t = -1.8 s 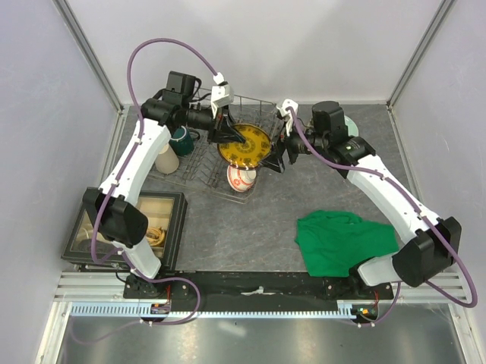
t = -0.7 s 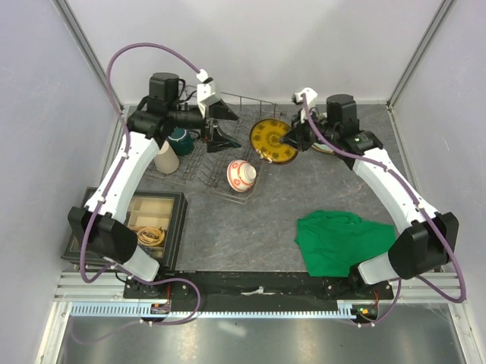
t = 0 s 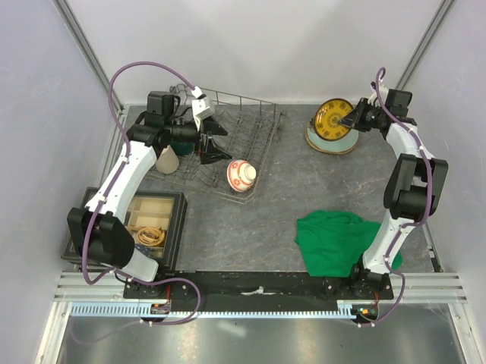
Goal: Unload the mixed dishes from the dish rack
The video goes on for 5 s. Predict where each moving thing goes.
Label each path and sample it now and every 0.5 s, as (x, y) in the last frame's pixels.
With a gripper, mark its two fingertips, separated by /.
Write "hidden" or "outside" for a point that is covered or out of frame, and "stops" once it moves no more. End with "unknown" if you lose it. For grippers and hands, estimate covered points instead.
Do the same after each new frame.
yellow patterned plate: (334, 120) (335, 124) (335, 125) (335, 127) (335, 128) stops
robot's left gripper: (228, 134)/(232, 156) (229, 137)/(233, 157) (229, 139)/(233, 158) (229, 139)/(233, 159) (229, 139)/(233, 159) (228, 140)/(232, 160) (226, 139)/(231, 159) (214, 133)/(223, 154) (211, 142)/(221, 157) (219, 157)/(227, 164) (221, 167)/(229, 171)
robot's right gripper: (339, 122)/(340, 123) (341, 126)/(342, 127) (341, 128)/(342, 129) (337, 127)/(347, 130) (339, 129)/(350, 133) (341, 132)/(353, 135) (342, 132)/(354, 135) (347, 127)/(363, 128) (348, 132)/(365, 131) (333, 139)/(350, 136) (329, 148)/(346, 145)

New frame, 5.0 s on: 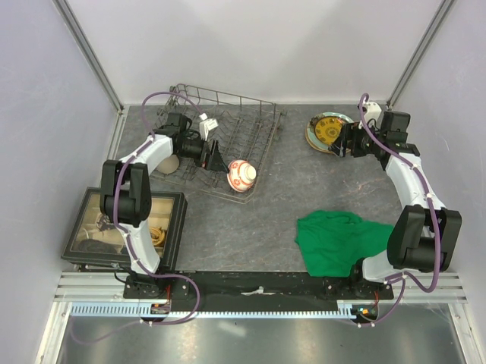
red and white bowl: (241, 175) (241, 175) (241, 175) (243, 175) (244, 174) (246, 172) (248, 171) stops
robot's left gripper: (221, 167)/(229, 171) (223, 169)/(231, 172) (230, 171)/(237, 173) (233, 171)/(238, 172) (236, 174)/(238, 174) (237, 175)/(238, 175) (237, 175)/(238, 175) (235, 171)/(236, 170) (236, 165)/(237, 165) (238, 163)/(239, 163) (234, 161)/(235, 161)

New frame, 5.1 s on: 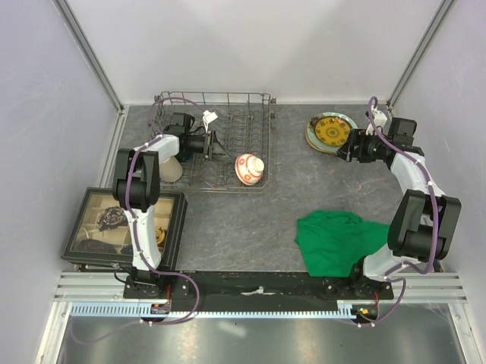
beige cup: (169, 165) (169, 165) (169, 165) (169, 165) (169, 166) (169, 166) (169, 166) (169, 165) (168, 163) (165, 159) (164, 157)
robot's left gripper: (233, 161)/(234, 161) (234, 162)/(235, 161) (239, 165)/(241, 164) (245, 164)/(246, 164) (248, 169)/(249, 168) (250, 169)/(251, 169) (251, 170)/(252, 169) (251, 170)/(251, 170) (250, 169)/(250, 169) (245, 166)/(245, 166) (244, 166)/(244, 166)

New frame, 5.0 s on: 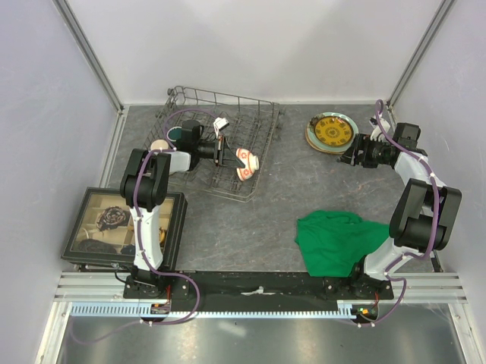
red and white bowl: (247, 164) (246, 158) (246, 147) (253, 133) (280, 145) (294, 169) (295, 174) hidden hidden hidden hidden
robot's left gripper: (244, 166)/(244, 166) (244, 161)/(244, 161) (244, 153)/(244, 153) (252, 138)/(252, 138) (283, 147)/(283, 148) (295, 184)/(296, 185) (294, 184)/(294, 186) (292, 194)/(292, 195) (293, 190)/(293, 191) stops
robot's right gripper: (338, 160)/(352, 161) (338, 160)/(352, 161) (338, 160)/(351, 161) (338, 160)/(352, 161) (356, 149)/(373, 150) (372, 147)/(391, 150) (371, 148)/(389, 152) (359, 143)/(372, 143) (333, 154)/(343, 150) (314, 164)/(322, 159) (311, 171)/(319, 166)

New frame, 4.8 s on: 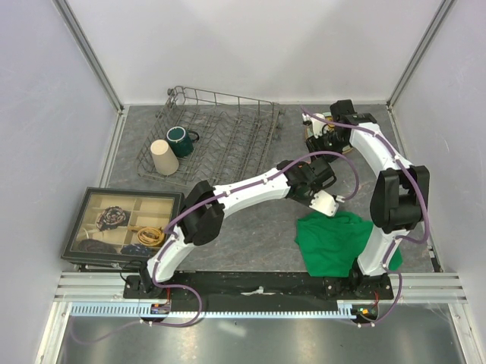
red and white bowl: hidden hidden hidden (317, 168) (341, 162) (360, 158) (362, 162) stops
robot's left gripper: (295, 190)/(295, 191) (297, 189)/(296, 190) (296, 188)/(295, 192) (298, 164)/(292, 184) (260, 141)/(265, 164) (248, 149)/(255, 170) (247, 152)/(255, 172) (247, 152)/(255, 172) (246, 152)/(254, 172) (244, 153)/(252, 173) (236, 147)/(245, 167)
robot's right gripper: (312, 169)/(320, 164) (312, 171)/(314, 170) (313, 172)/(313, 172) (319, 170)/(319, 170) (354, 158)/(354, 158) (373, 158)/(373, 158) (372, 166)/(372, 166) (376, 166)/(376, 166) (373, 167)/(377, 168) (370, 172)/(380, 172) (375, 163)/(390, 162)

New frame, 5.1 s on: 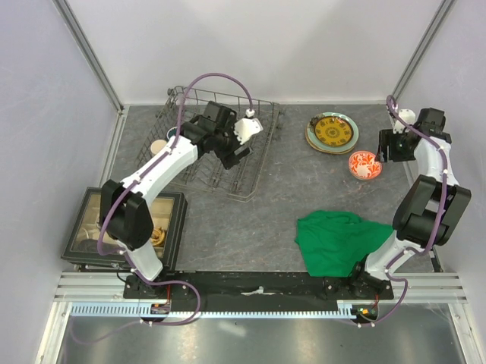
robot's left gripper: (227, 142)/(238, 161) (210, 103)/(220, 123) (197, 116)/(206, 134) (191, 119)/(198, 138) (190, 120)/(194, 139) (194, 128)/(195, 146) (195, 131)/(197, 147) (196, 131)/(197, 145) (196, 133)/(197, 142) (201, 139)/(201, 141) (201, 138)/(201, 140)
robot's right gripper: (376, 159)/(393, 158) (373, 141)/(394, 138) (343, 153)/(363, 146) (340, 157)/(360, 151) (339, 159)/(359, 153) (338, 161)/(358, 155) stops

